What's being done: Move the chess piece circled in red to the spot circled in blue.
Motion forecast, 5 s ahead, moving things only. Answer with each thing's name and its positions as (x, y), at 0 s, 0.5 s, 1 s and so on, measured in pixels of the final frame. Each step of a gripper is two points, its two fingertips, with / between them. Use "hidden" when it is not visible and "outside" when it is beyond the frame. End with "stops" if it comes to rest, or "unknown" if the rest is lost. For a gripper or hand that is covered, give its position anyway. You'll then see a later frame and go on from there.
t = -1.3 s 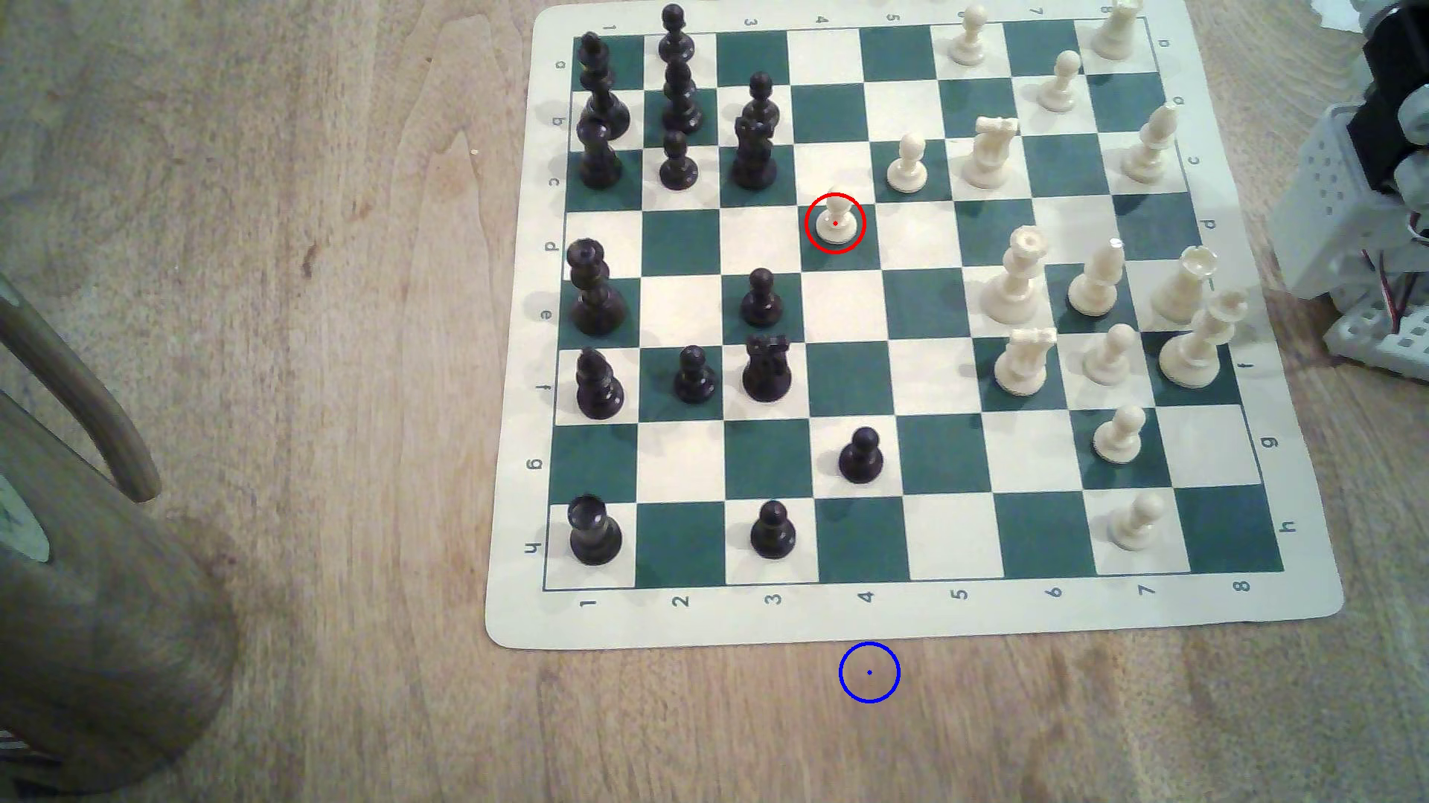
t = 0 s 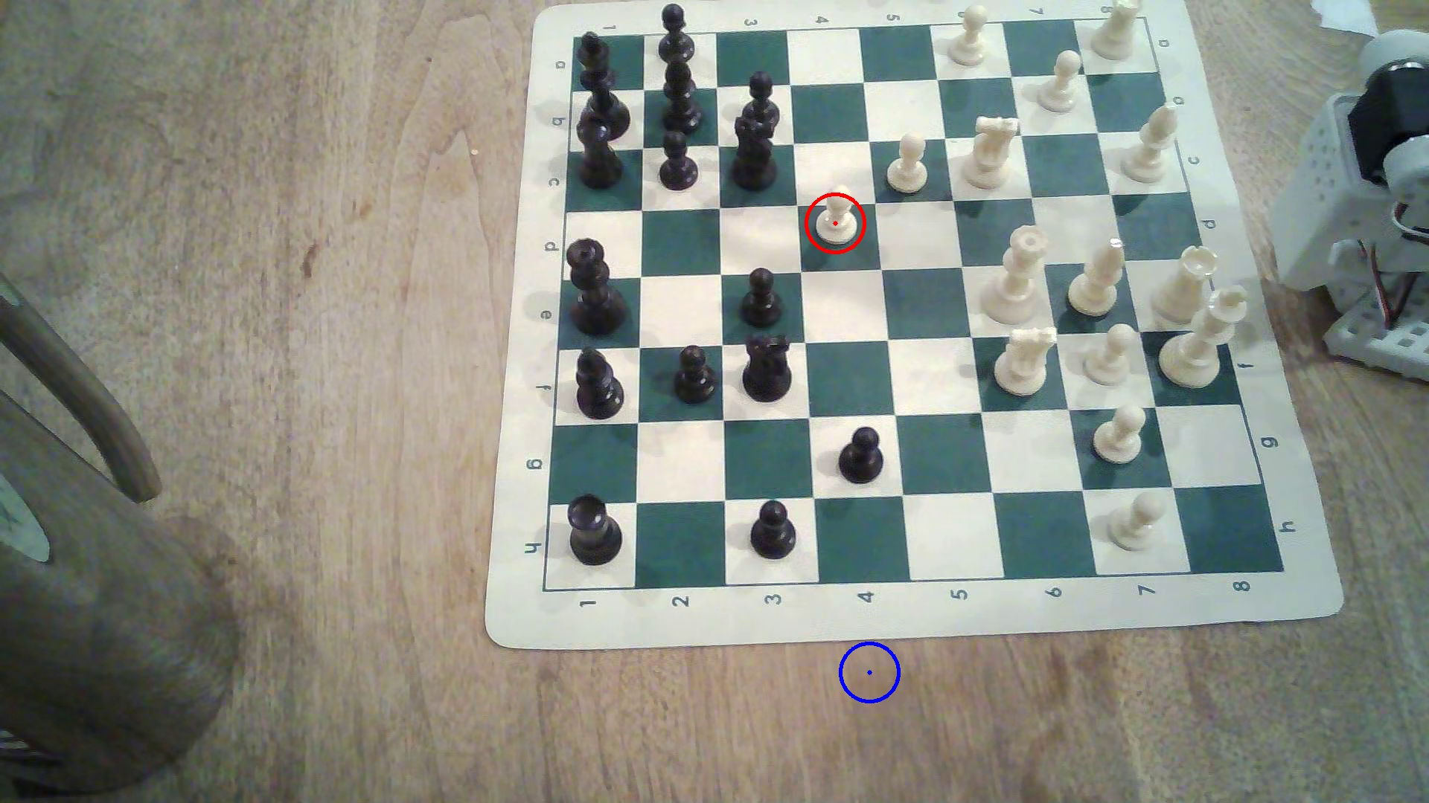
white chess pawn: (835, 219) (835, 219) (835, 219) (835, 219) (835, 219) (835, 219) (835, 219) (839, 223) (861, 293) (892, 541) (880, 667)
gripper: outside outside (836, 109)/(829, 136) (829, 159)/(817, 195) (817, 175)/(805, 209) (820, 202)/(809, 232) (820, 200)/(816, 214) (839, 208)/(836, 218) (862, 260)/(862, 273) (843, 532)/(848, 548) (875, 648)/(881, 664)

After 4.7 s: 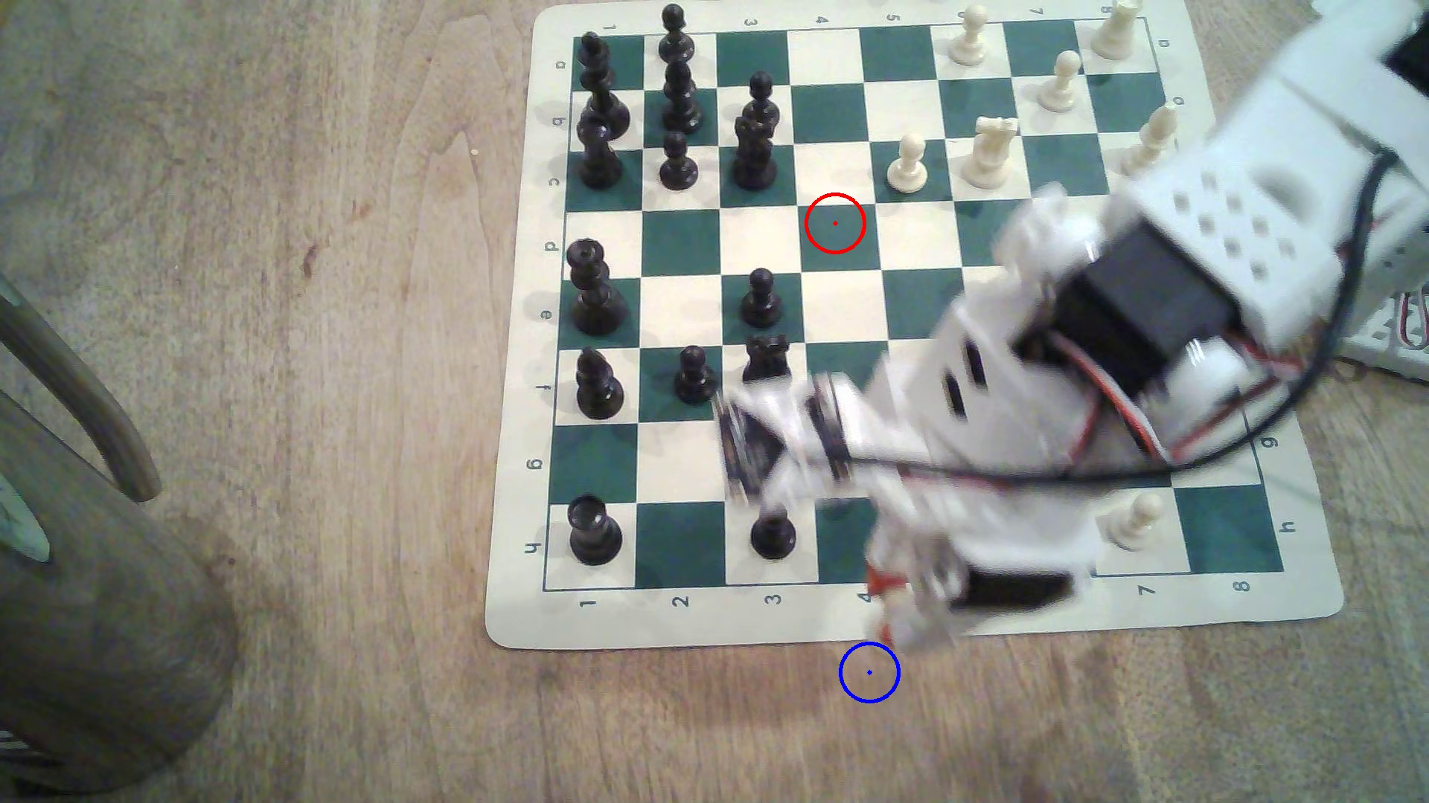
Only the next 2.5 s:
white chess pawn: (904, 640) (877, 669) stops
gripper: (881, 615)/(888, 630) (871, 652)/(878, 668) (861, 669)/(868, 684) (852, 657)/(859, 672) (852, 658)/(866, 691) (881, 640)/(906, 694)

